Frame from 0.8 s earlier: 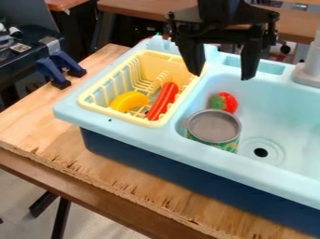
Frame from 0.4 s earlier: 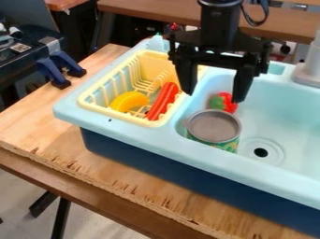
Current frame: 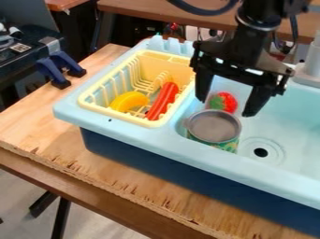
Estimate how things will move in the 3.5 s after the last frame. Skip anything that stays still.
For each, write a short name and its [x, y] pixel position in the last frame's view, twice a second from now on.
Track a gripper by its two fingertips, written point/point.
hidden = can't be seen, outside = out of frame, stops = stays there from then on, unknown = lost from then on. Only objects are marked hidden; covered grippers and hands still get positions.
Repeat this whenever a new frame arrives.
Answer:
green can of peas: [213, 137] [213, 137] [214, 137] [217, 136] [226, 132] [269, 151] [287, 155] [302, 159]
black robot gripper: [202, 101]/[246, 116] [186, 110]/[229, 127] [178, 117]/[219, 134] [182, 121]/[221, 134] [190, 121]/[230, 128] [228, 149]/[273, 151] [251, 160]/[297, 164] [270, 169]/[316, 175]

